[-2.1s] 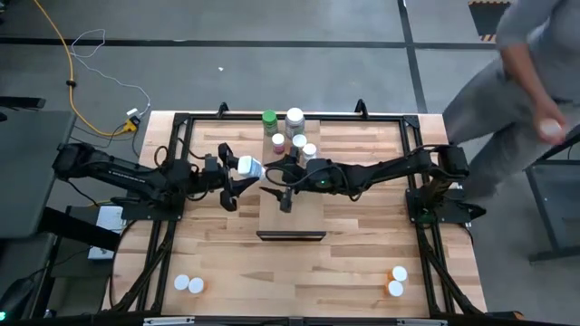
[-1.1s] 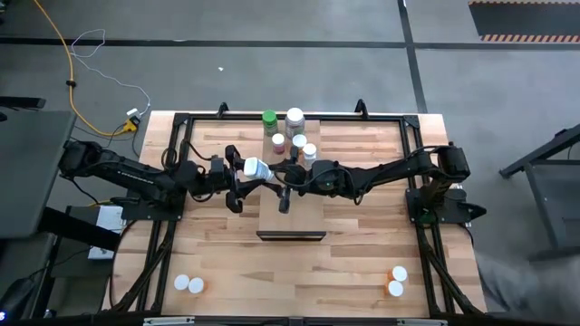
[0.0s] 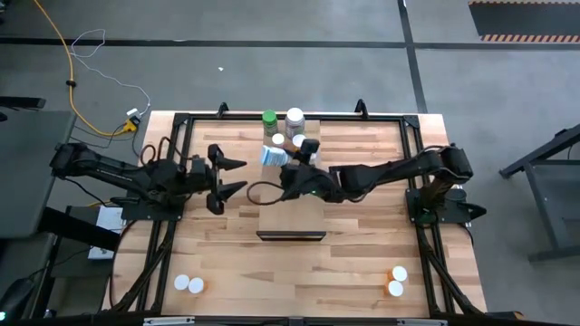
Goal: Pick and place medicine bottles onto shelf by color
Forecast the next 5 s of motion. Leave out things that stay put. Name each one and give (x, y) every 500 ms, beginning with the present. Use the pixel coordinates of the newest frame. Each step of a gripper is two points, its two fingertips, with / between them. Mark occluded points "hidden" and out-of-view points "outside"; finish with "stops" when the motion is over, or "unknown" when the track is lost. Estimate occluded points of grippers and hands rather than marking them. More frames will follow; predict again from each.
white bottle with blue label: (276, 157) (273, 166) (270, 168) (268, 172) (264, 175) (262, 175) (255, 171) (243, 168) (235, 168) (239, 169) (243, 170)
robot's left gripper: (247, 162)/(248, 180) (251, 158)/(256, 174) (257, 157)/(263, 173) (255, 157)/(261, 173) (255, 168)/(257, 185) (255, 168)/(256, 181) (252, 164)/(254, 174) (235, 166)/(235, 177) (229, 165)/(228, 176) (233, 164)/(232, 175) (238, 165)/(238, 175)
robot's right gripper: (280, 161)/(284, 151) (278, 170)/(279, 160) (277, 170)/(278, 160) (275, 175)/(276, 166) (269, 177)/(270, 167) (269, 176)/(270, 167) (272, 173)/(274, 161) (276, 190)/(277, 173) (256, 174)/(259, 157) (255, 180)/(255, 164) (255, 180)/(255, 163)

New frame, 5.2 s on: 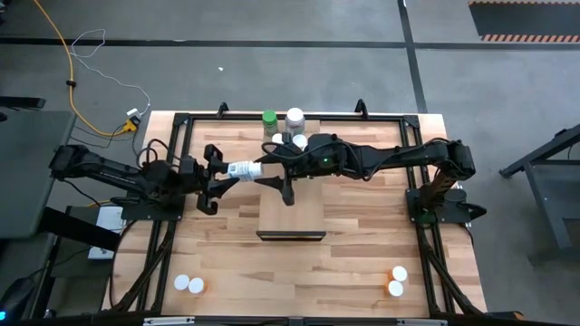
white bottle with blue label: (245, 170) (258, 165) (272, 160) hidden (291, 161) (292, 163) (290, 160) stops
robot's right gripper: (255, 181)/(256, 165) (256, 180)/(256, 169) (269, 170)/(271, 159) (295, 165)/(298, 154) (299, 169)/(302, 158) (299, 173)/(302, 163) (297, 171)/(300, 159) (293, 167)/(298, 151) (308, 187)/(309, 169) (318, 195)/(320, 176) (352, 189)/(358, 174)

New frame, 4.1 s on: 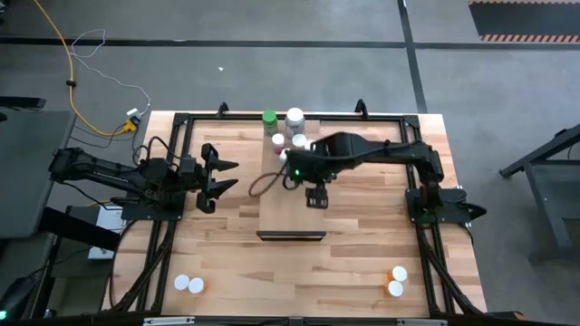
robot's right gripper: (310, 192)/(312, 174) (325, 193)/(328, 175) (348, 186)/(353, 171) (347, 177)/(350, 161) (347, 176)/(351, 159) (347, 176)/(351, 160) (346, 192)/(347, 179) (371, 234)/(385, 226) (389, 273)/(406, 267) (390, 273)/(408, 270) (391, 276)/(408, 273)

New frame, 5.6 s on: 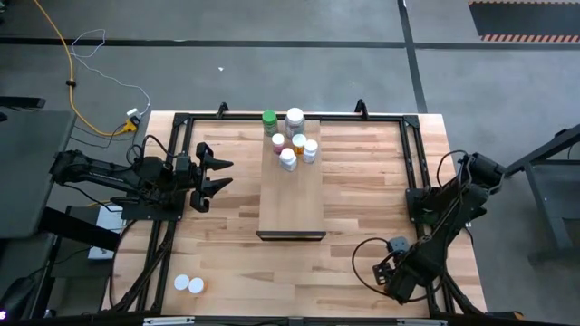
orange pill bottle with white cap: hidden hidden hidden hidden hidden (348, 223) (328, 183) hidden hidden hidden hidden
robot's right gripper: (391, 276)/(408, 273) (394, 276)/(411, 272) (392, 276)/(408, 273) (395, 276)/(408, 272) (388, 260)/(399, 256) (348, 229)/(354, 221) (329, 181)/(337, 172) (316, 180)/(323, 169) (317, 174)/(325, 164) stops

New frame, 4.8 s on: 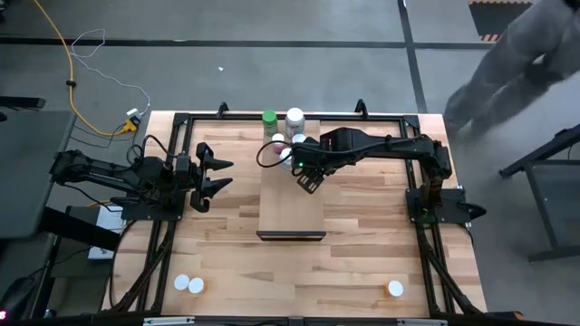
orange pill bottle with white cap: hidden hidden hidden hidden hidden hidden (355, 196) (373, 203) (391, 207) stops
robot's right gripper: (313, 174)/(321, 164) (313, 172)/(322, 162) (313, 171)/(322, 161) (313, 172)/(322, 162) (313, 172)/(322, 162) (315, 173)/(325, 163) (314, 175)/(325, 162) (327, 177)/(338, 163) (370, 198)/(384, 190) (381, 210)/(396, 205) (386, 210)/(402, 204)

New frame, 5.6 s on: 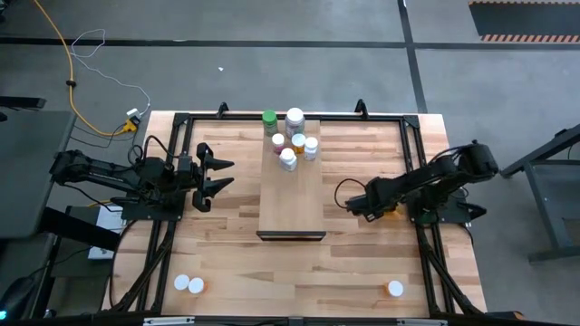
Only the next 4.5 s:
orange pill bottle with white cap: (391, 207) (391, 208) (391, 208) (384, 208) (370, 208) (351, 197) (326, 177) (317, 173) (312, 170) (307, 168)
robot's right gripper: (383, 209)/(397, 201) (380, 210)/(394, 202) (386, 208)/(394, 204) (377, 213)/(385, 206) (362, 219)/(370, 211) (339, 206)/(343, 197) (320, 183)/(324, 173) (310, 178)/(315, 169) (308, 175)/(313, 166) (301, 173)/(306, 163)

